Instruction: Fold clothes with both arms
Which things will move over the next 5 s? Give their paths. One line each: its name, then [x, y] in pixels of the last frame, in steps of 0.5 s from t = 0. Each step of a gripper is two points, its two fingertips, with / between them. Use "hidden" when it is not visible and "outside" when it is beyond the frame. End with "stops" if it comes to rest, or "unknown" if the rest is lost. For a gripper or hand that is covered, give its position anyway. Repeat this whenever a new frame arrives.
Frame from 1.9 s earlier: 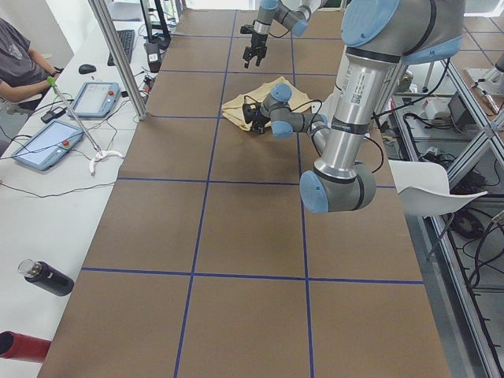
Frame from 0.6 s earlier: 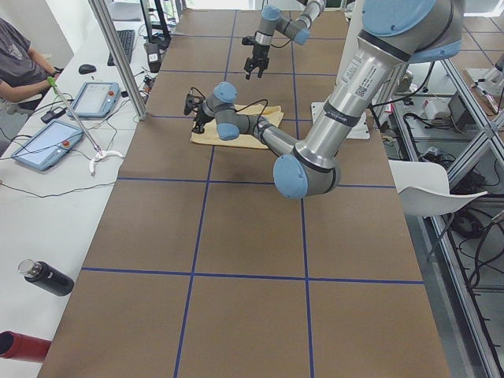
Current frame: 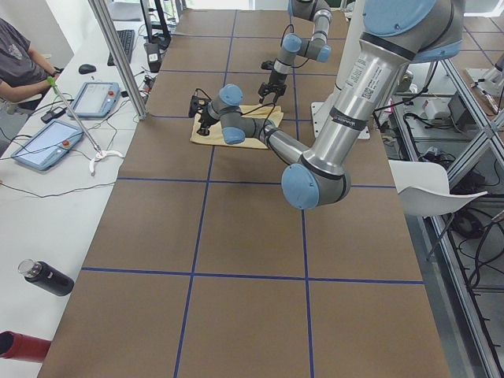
robot's left gripper: [199, 133]/[200, 122] [199, 132]/[200, 122] [200, 132]/[201, 122] [200, 132]/[201, 122] [200, 132]/[201, 122] [200, 132]/[201, 122] [203, 128]/[203, 118] [229, 123]/[228, 112] [266, 128]/[262, 118] [282, 138]/[278, 130] [285, 142]/[280, 133]
robot's right gripper: [260, 102]/[273, 102] [268, 108]/[281, 107] [270, 109]/[283, 108] [271, 111]/[284, 109] [272, 111]/[283, 110] [277, 112]/[278, 112] [277, 106]/[278, 106] [281, 104]/[281, 104] stops

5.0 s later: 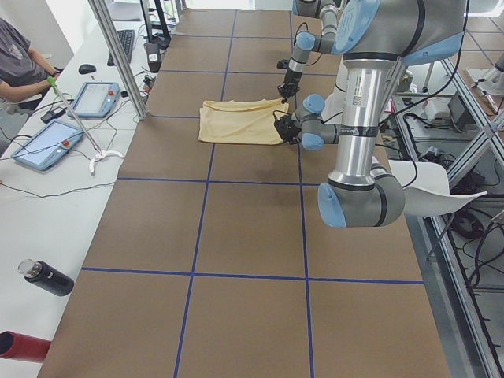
pale yellow shirt: [243, 122] [243, 122] [243, 122] [241, 122] [239, 122] [237, 121] [232, 122] [227, 123] [226, 121] stops
robot's left gripper: [285, 142]/[280, 133] [285, 143]/[282, 136] [284, 139]/[284, 139] [285, 138]/[285, 138] [288, 121]/[288, 121] [257, 113]/[257, 113] [225, 121]/[225, 121] [209, 129]/[209, 129] [194, 139]/[193, 134] [191, 138]/[190, 128] [186, 153]/[190, 143]
robot's right gripper: [283, 103]/[283, 103] [283, 103]/[283, 103] [283, 103]/[283, 103] [283, 102]/[283, 102] [284, 93]/[285, 93] [261, 85]/[261, 85] [234, 91]/[235, 91] [217, 96]/[218, 96] [194, 92]/[199, 91] [183, 75]/[196, 72] [196, 49]/[203, 43]

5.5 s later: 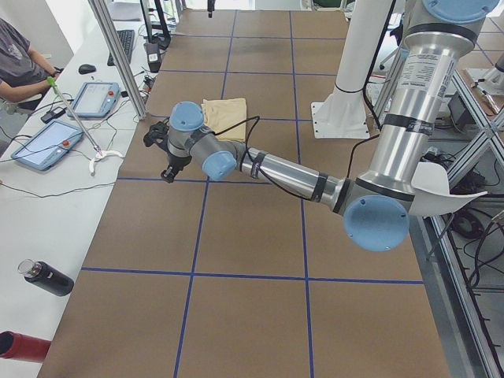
robot's left gripper: [171, 180]/[180, 169] [177, 218]/[193, 196] [193, 233]/[207, 209] [192, 233]/[206, 209] [199, 245]/[211, 221] [200, 249]/[211, 223] [203, 254]/[213, 228] stops
robot's right gripper: [211, 19]/[213, 12] [229, 6]/outside [239, 5]/outside [242, 4]/outside [247, 6]/outside [248, 11]/[247, 5] stops

